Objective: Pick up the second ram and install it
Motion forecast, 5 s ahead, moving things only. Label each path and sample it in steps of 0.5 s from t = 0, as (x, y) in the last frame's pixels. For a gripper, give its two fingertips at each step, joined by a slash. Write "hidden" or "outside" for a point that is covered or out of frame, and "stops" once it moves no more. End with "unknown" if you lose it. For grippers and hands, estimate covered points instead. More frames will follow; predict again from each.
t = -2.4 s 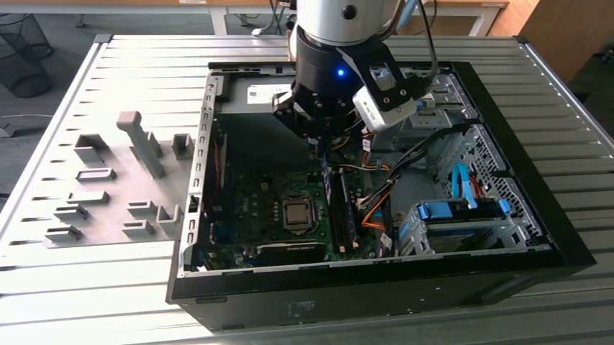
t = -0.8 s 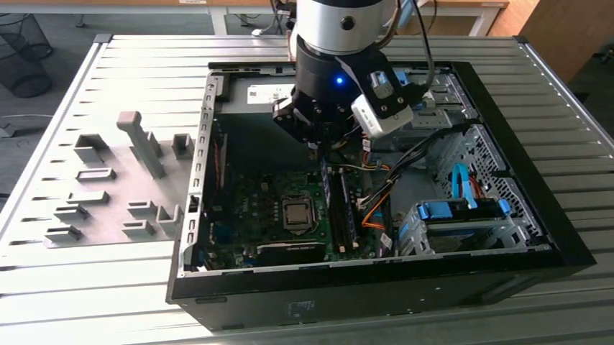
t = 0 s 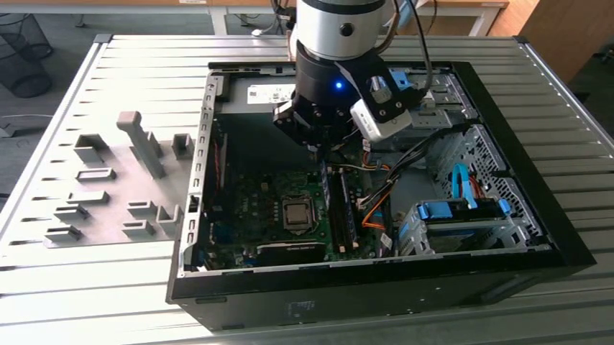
RAM stick: (325, 183) (325, 183) (325, 184) (325, 184) (328, 186) (329, 189) (330, 192) (330, 194) (331, 196) stops
gripper: (323, 164)/(320, 164) (323, 164)/(320, 164) (323, 165)/(320, 165) (323, 165)/(320, 165) (324, 166)/(322, 166) (327, 170)/(324, 170) (327, 173)/(324, 173) (327, 178)/(324, 178) (327, 182)/(324, 182) stops

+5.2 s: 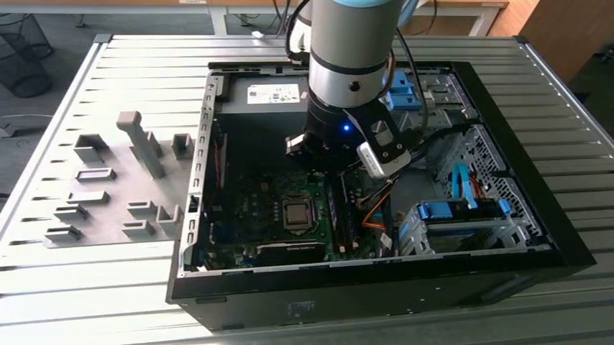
gripper: (329, 186)/(326, 186) (329, 186)/(326, 186) (331, 186)/(328, 187) (333, 187)/(330, 187) (333, 190)/(331, 191) (333, 194)/(331, 194) (333, 195)/(331, 195) stops

